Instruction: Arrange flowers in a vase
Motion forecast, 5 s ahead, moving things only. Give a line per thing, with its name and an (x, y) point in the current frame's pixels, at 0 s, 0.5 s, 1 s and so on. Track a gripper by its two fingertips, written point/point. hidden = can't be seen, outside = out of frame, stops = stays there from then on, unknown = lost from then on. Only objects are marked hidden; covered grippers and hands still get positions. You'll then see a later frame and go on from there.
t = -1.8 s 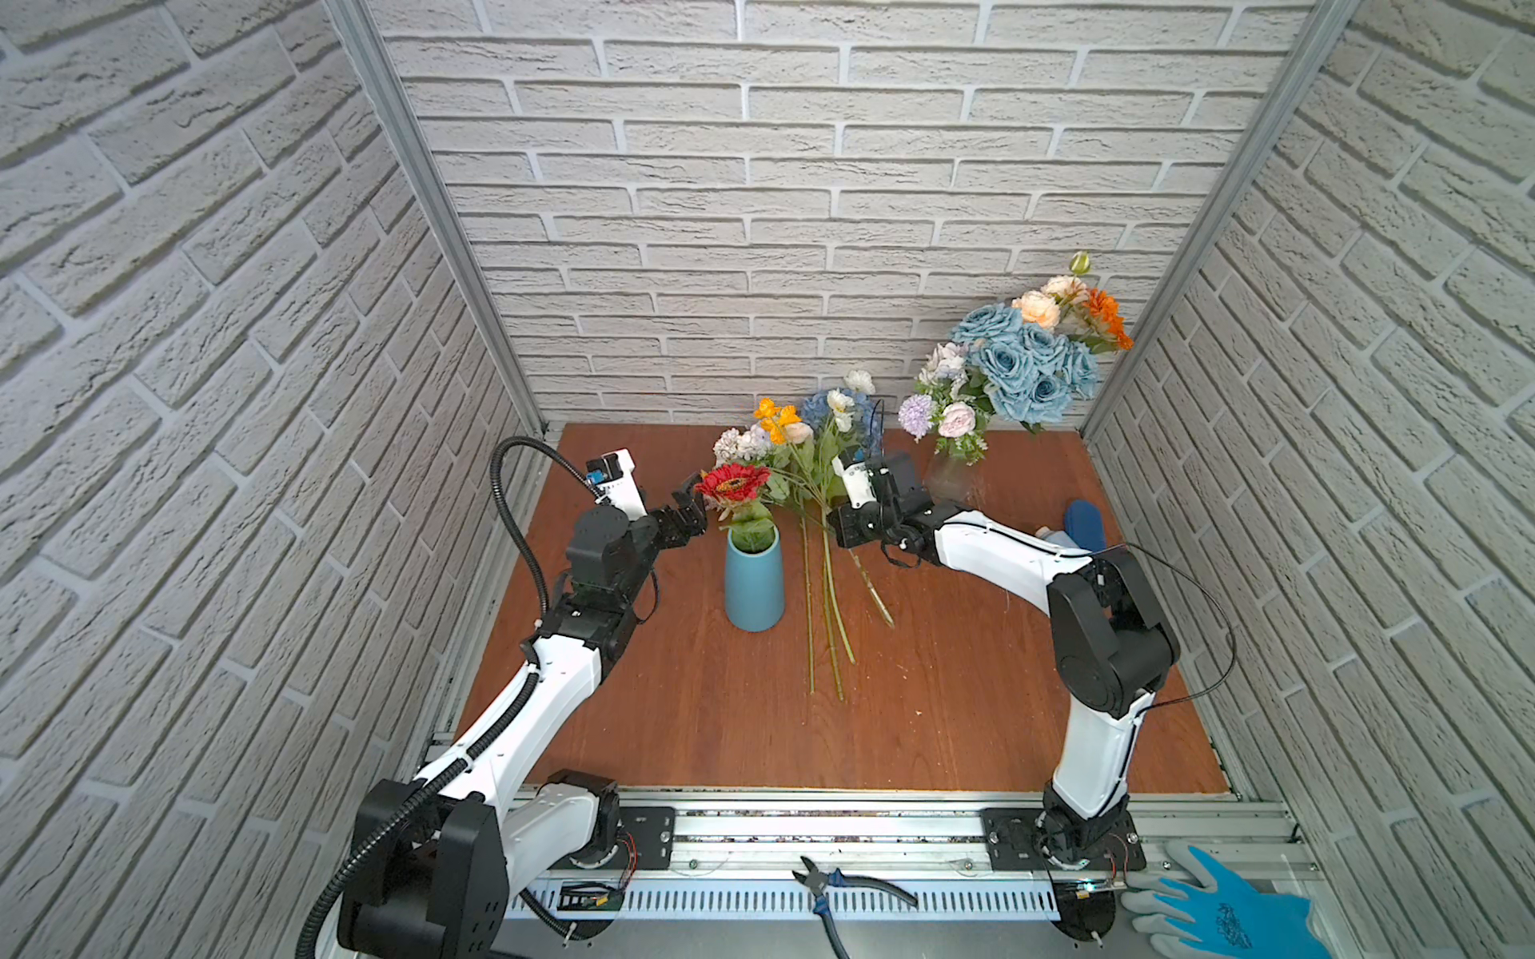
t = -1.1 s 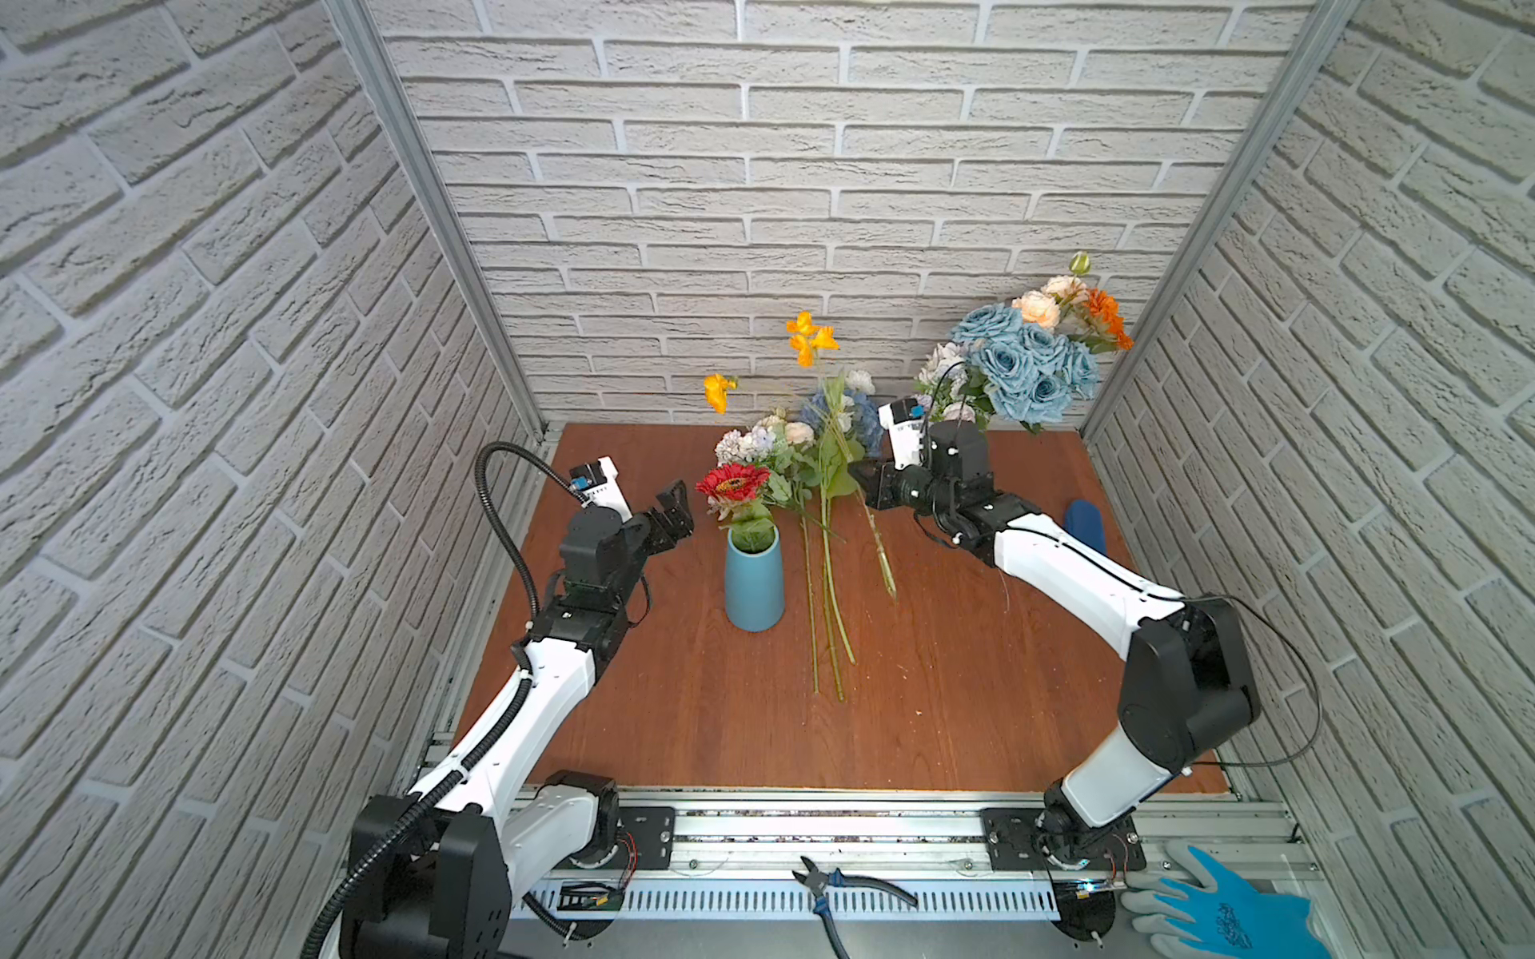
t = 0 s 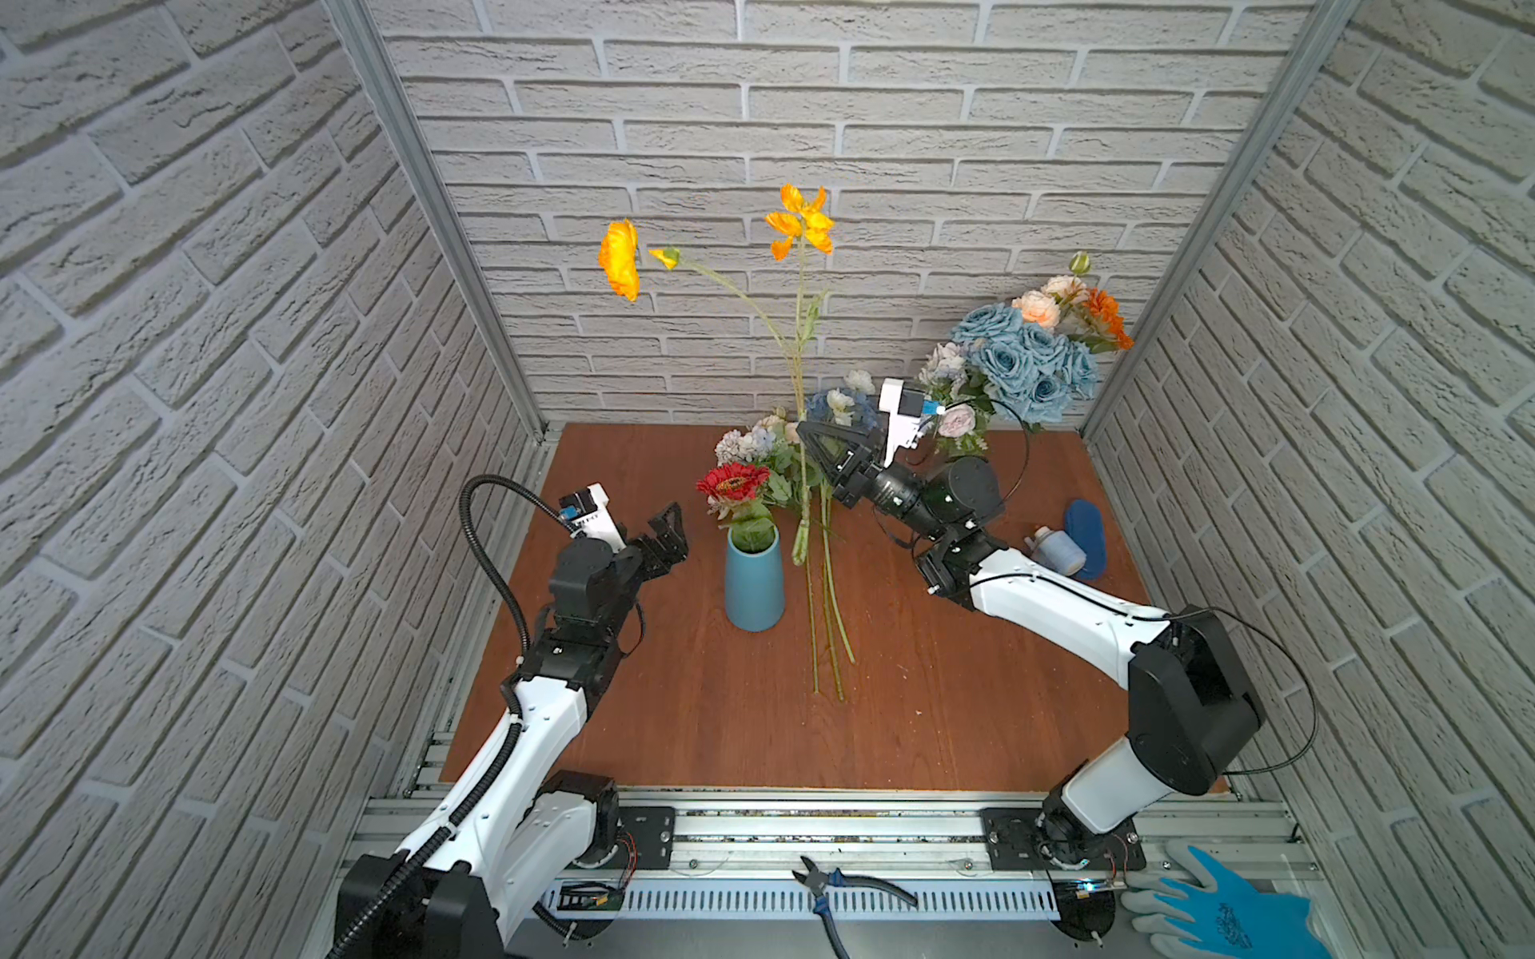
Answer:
orange poppy stem: (748, 316) (736, 322) (724, 327) (747, 331) (763, 354) (774, 363) (781, 368) (785, 369) (788, 368) (781, 349) (765, 323)
robot's left gripper: (624, 525)/(675, 507) (627, 530)/(678, 511) (631, 534)/(681, 516) (665, 546)/(708, 544) (727, 543)/(761, 549) (720, 523)/(747, 525) (722, 505)/(750, 509) (730, 501)/(756, 505) (729, 478)/(751, 482) (708, 460)/(731, 464) (705, 459)/(729, 463)
robot's right gripper: (802, 424)/(803, 423) (786, 423)/(787, 420) (776, 430)/(777, 428) (799, 438)/(801, 436) (823, 451)/(825, 449) (830, 462)/(832, 459) (837, 468)/(839, 466) (842, 468)/(844, 466) (843, 467)/(845, 465) (843, 461)/(845, 458) (807, 435)/(809, 432)

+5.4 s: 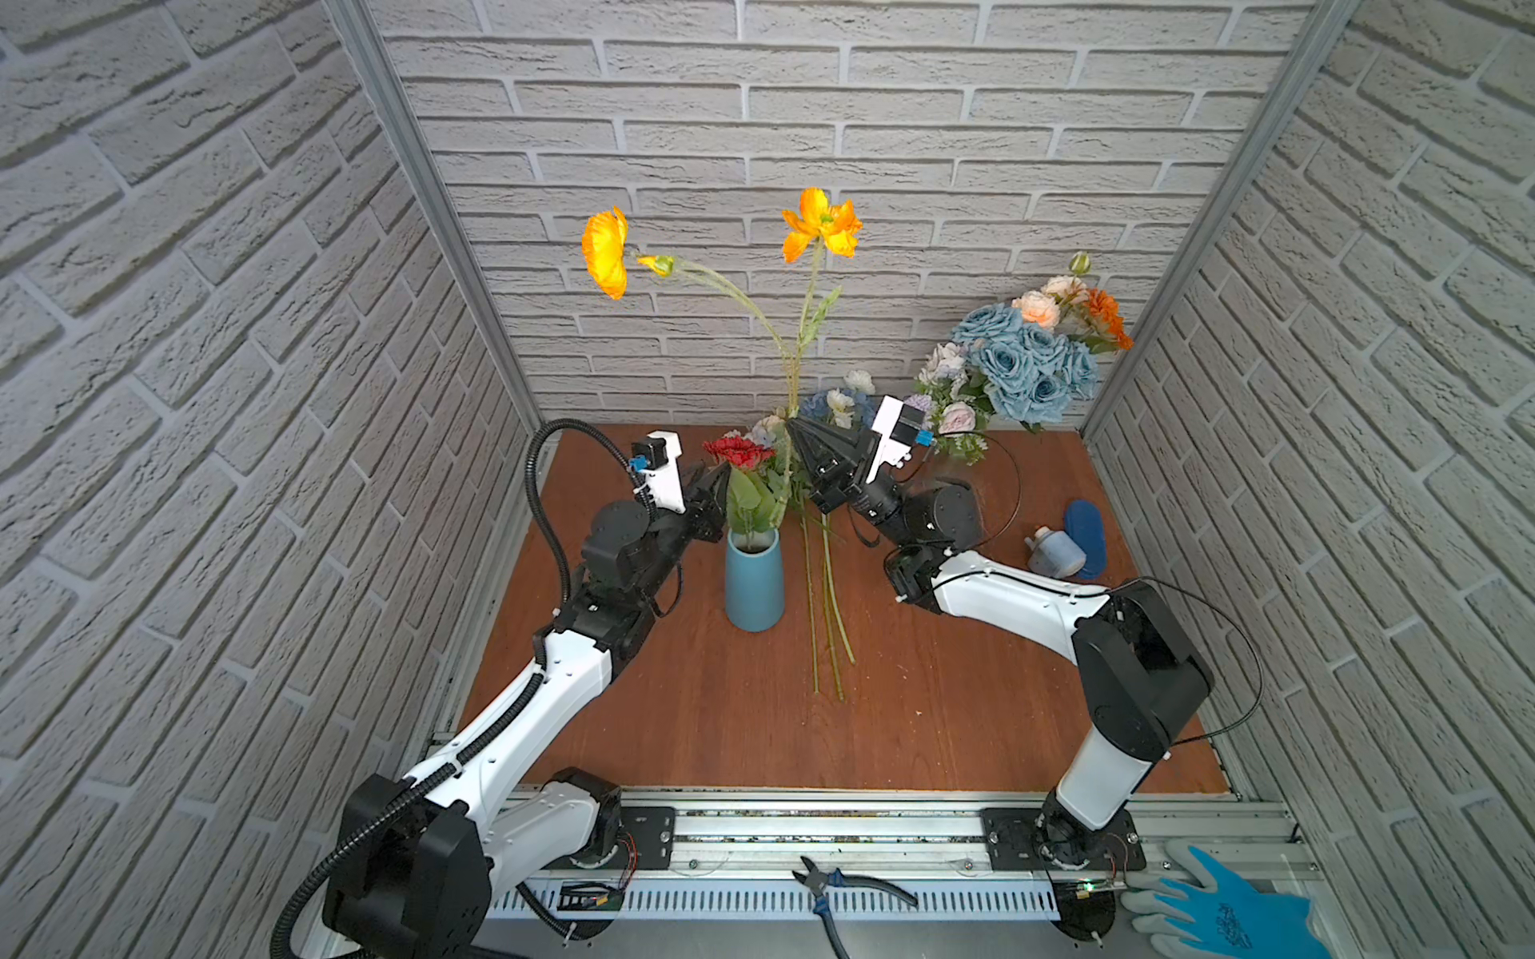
orange poppy stem: (744, 309) (710, 345) (718, 400) (726, 444) stops
robot's left gripper: (703, 462)/(728, 465) (702, 462)/(727, 465) (701, 462)/(725, 465) (701, 462)/(726, 466) (680, 477)/(727, 482) (637, 538)/(691, 524) (640, 556)/(690, 536) (644, 561)/(692, 540) (649, 555)/(695, 534) stops
robot's right gripper: (789, 421)/(790, 418) (762, 449)/(764, 446) (763, 495)/(765, 493) (783, 511)/(794, 498) (821, 489)/(833, 482) (820, 485)/(837, 482) (801, 495)/(822, 491) (809, 529)/(828, 521) (818, 510)/(833, 506) stops

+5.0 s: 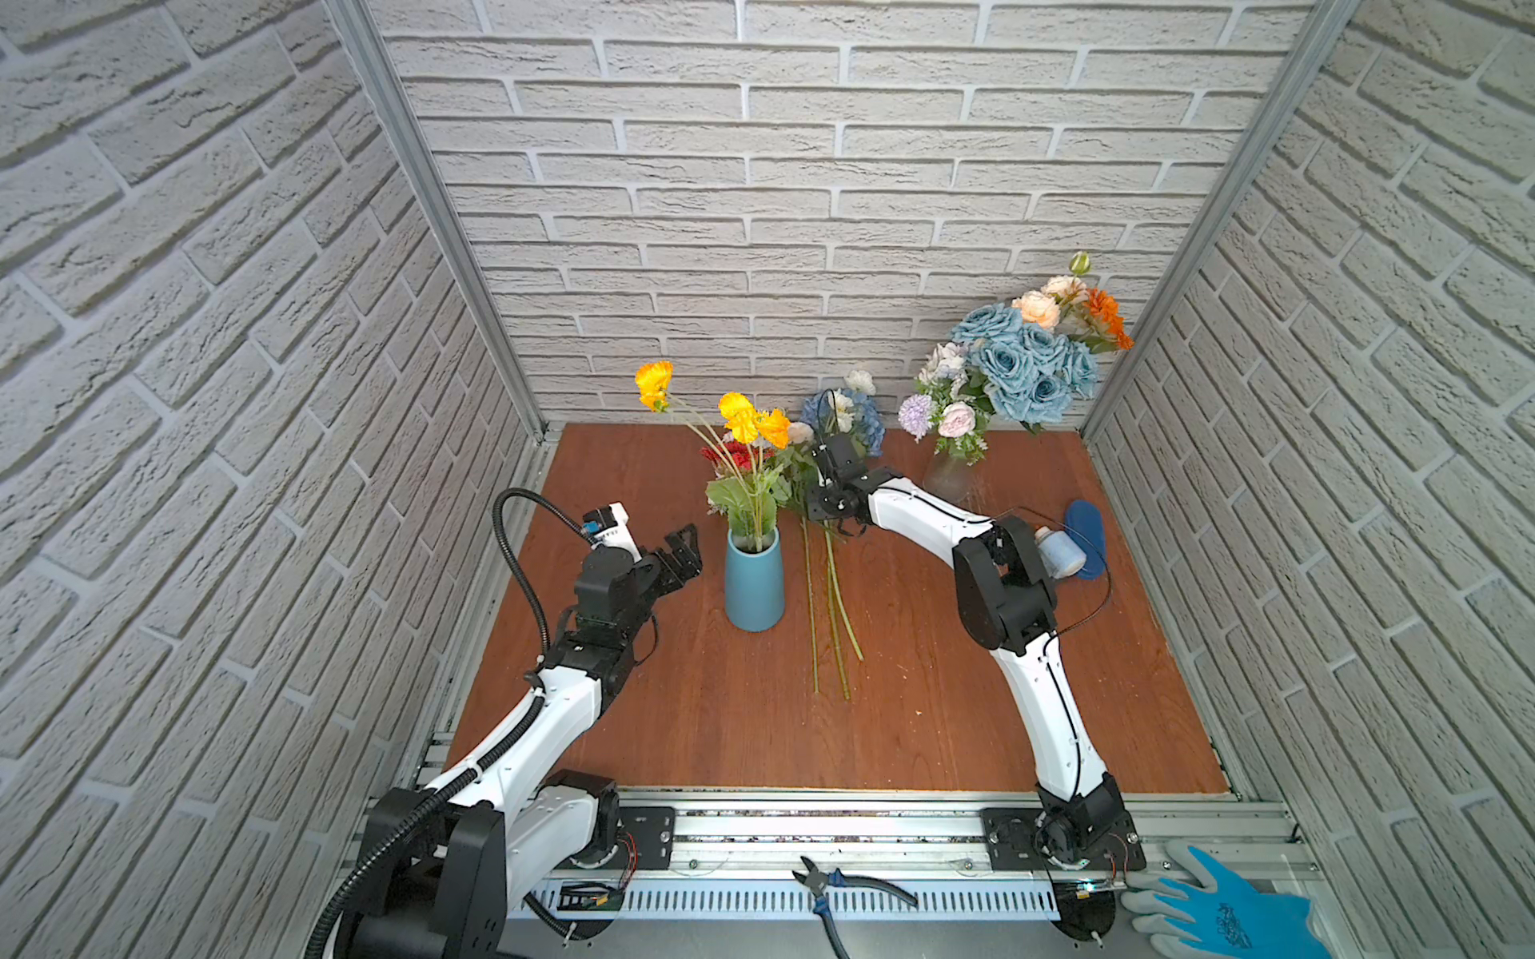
orange poppy stem: (732, 448) (732, 448) (732, 448) (732, 448) (732, 448) (732, 448) (732, 448) (725, 450) (710, 453) (684, 461) (675, 464)
white ranunculus stem: (837, 477) (847, 477) (875, 448) (907, 388) (947, 273) (917, 253) (924, 241) (873, 287) (830, 345) (802, 367) (775, 377)
robot's right gripper: (816, 500)/(830, 499) (832, 510)/(835, 509) (859, 487)/(863, 486) (883, 453)/(886, 452) (874, 385)/(876, 383) (833, 366)/(835, 364) (816, 357)/(817, 355) (796, 405)/(798, 403) (777, 454)/(779, 452) (763, 478)/(767, 475) (753, 506)/(772, 487)

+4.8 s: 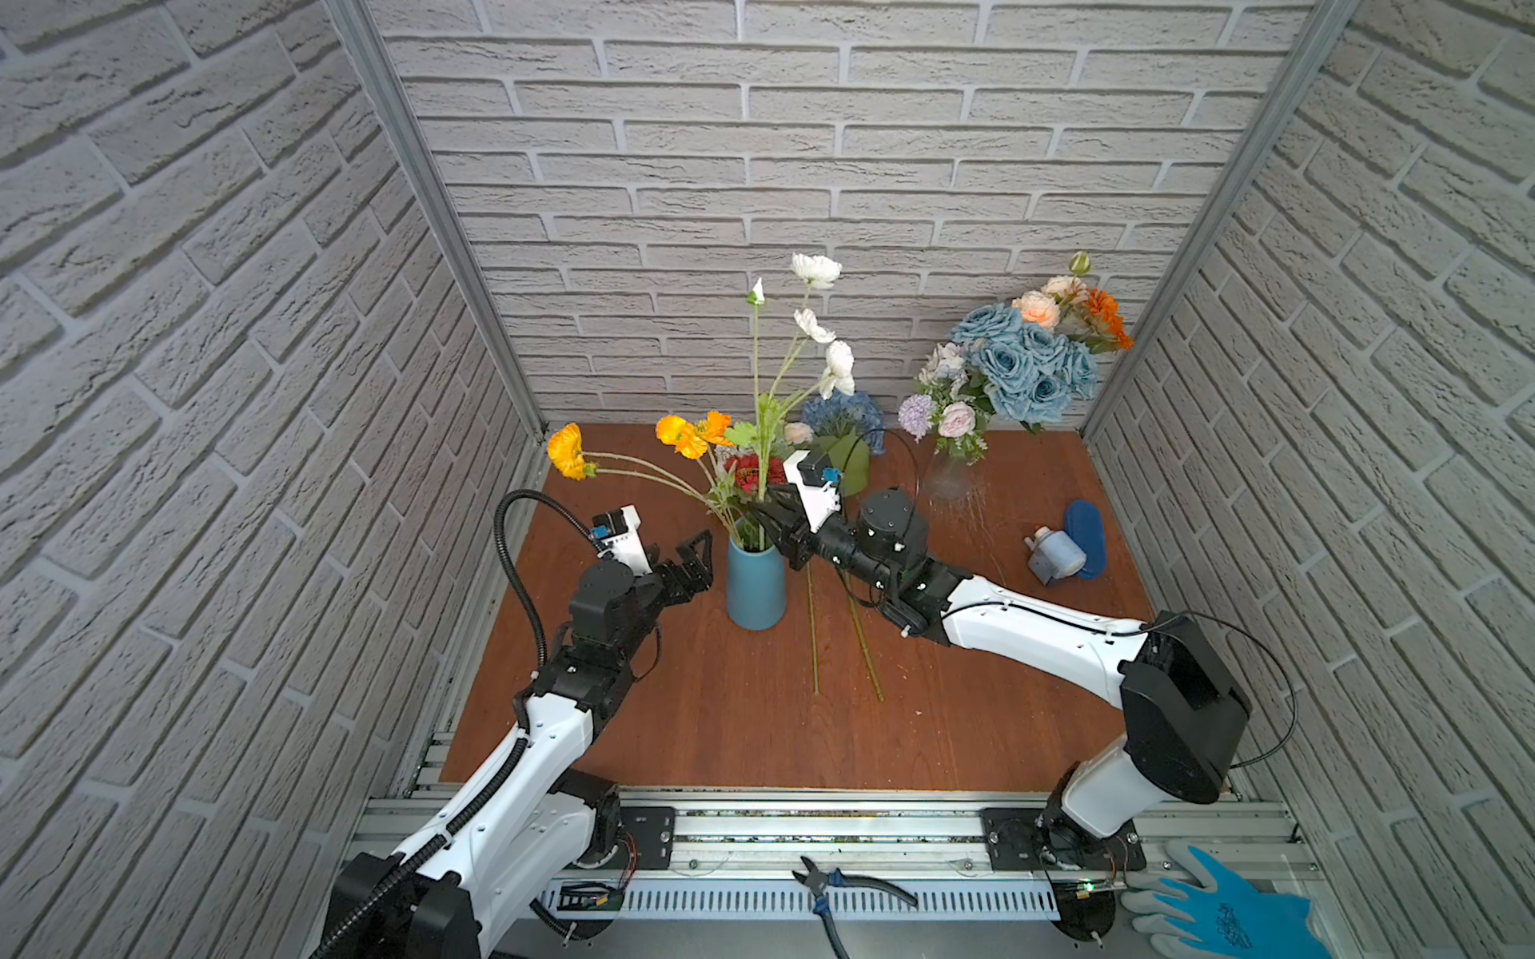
white ranunculus stem: (789, 381) (753, 372) (732, 373) (712, 374) stops
blue hydrangea stem: (842, 470) (842, 470) (842, 470) (842, 470) (842, 470) (842, 470) (845, 470) (856, 454) (894, 373) (924, 295) (944, 225)
robot's right gripper: (748, 505)/(764, 489) (780, 501)/(814, 472) (840, 498)/(894, 483) (842, 509)/(870, 504) (829, 517)/(855, 516) (834, 512)/(850, 512) (837, 514)/(841, 514) (859, 510)/(864, 509) (883, 471)/(888, 470) (897, 389)/(902, 388) (841, 355)/(845, 353)

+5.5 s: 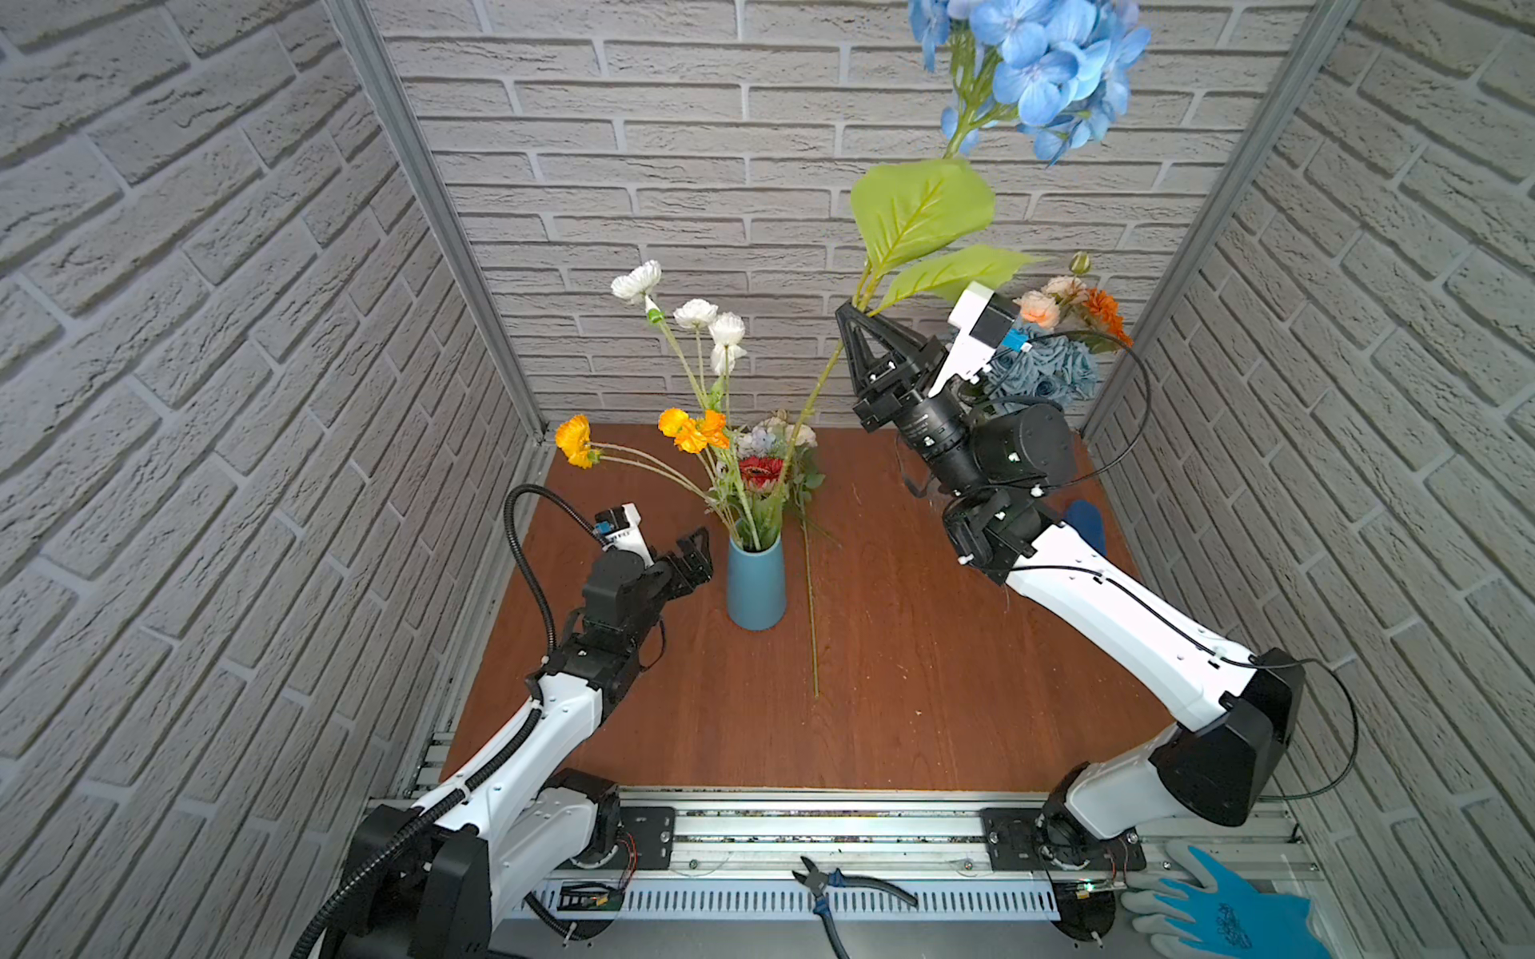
blue hydrangea stem: (964, 153) (875, 225) (815, 321) (817, 337) (812, 340) (803, 336) (775, 328) stops
robot's right gripper: (841, 309)/(845, 306) (800, 365)/(804, 362) (774, 439)/(779, 436) (759, 465)/(766, 460) (773, 498)/(800, 481) (814, 543)/(839, 532) (814, 501)/(833, 500) (799, 502)/(815, 503) (806, 508)/(820, 508) (809, 539)/(828, 537) (799, 538)/(819, 536)

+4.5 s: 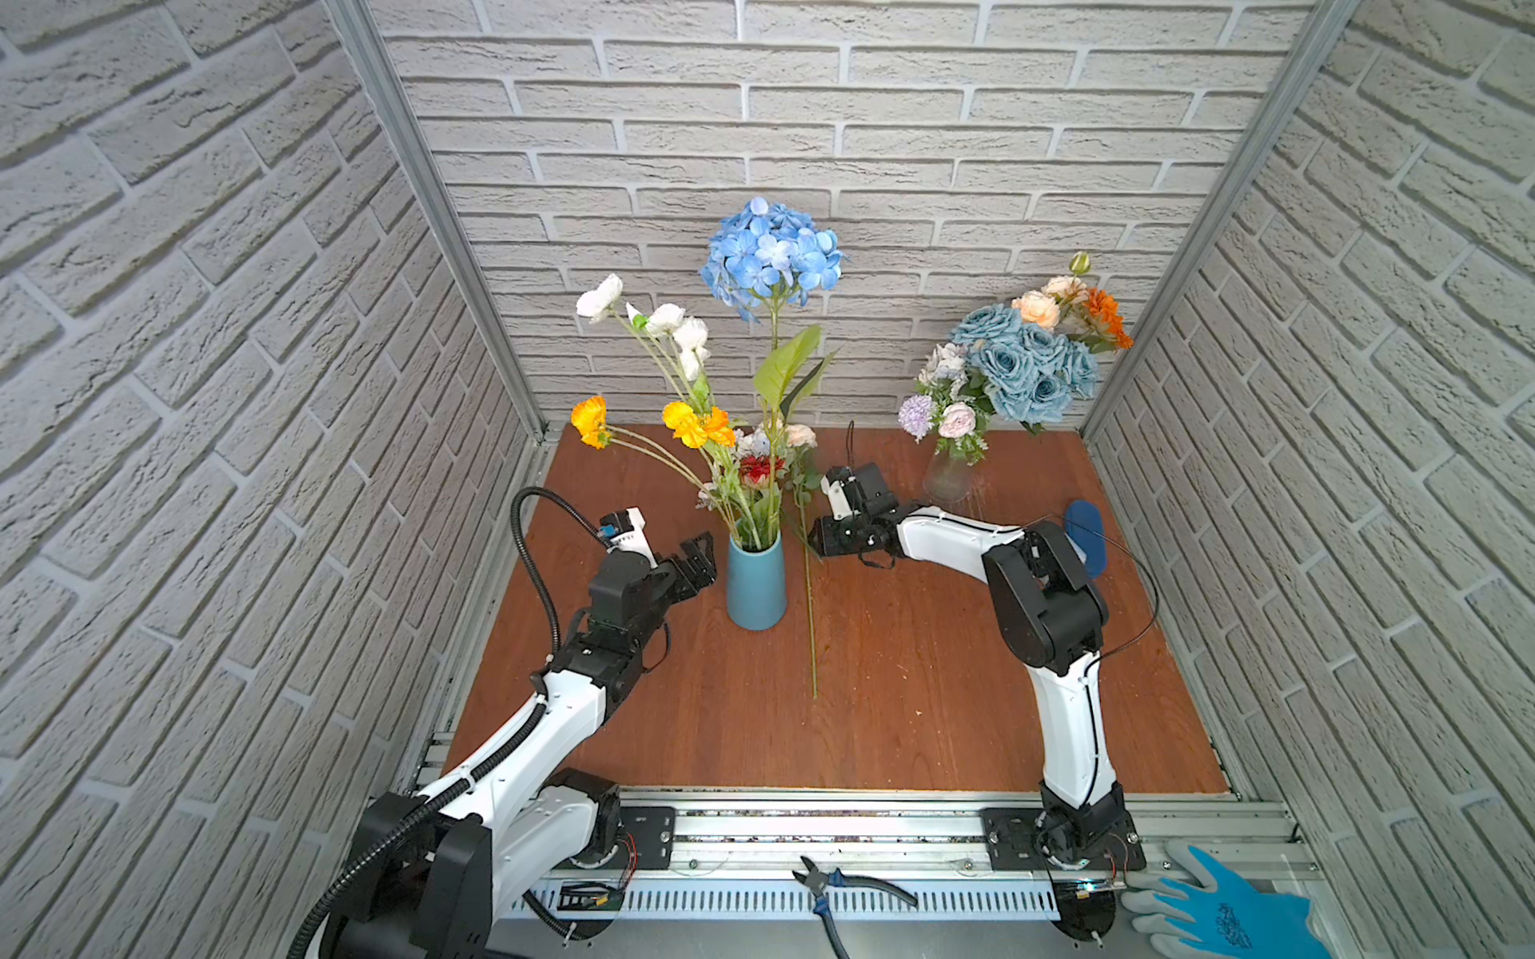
peach peony stem: (799, 491) (799, 491) (799, 491) (815, 496) (854, 465) (889, 389) (855, 284) (820, 210) (783, 227) (763, 305) (760, 379)
robot's right gripper: (809, 540)/(828, 539) (799, 536)/(819, 534) (799, 527)/(814, 526) (824, 532)/(827, 532) (867, 506)/(870, 506) (892, 469)/(895, 469) (848, 418)/(850, 416) (816, 391)/(819, 389) (765, 388)/(769, 385) (765, 451)/(767, 449) (765, 487)/(774, 481)

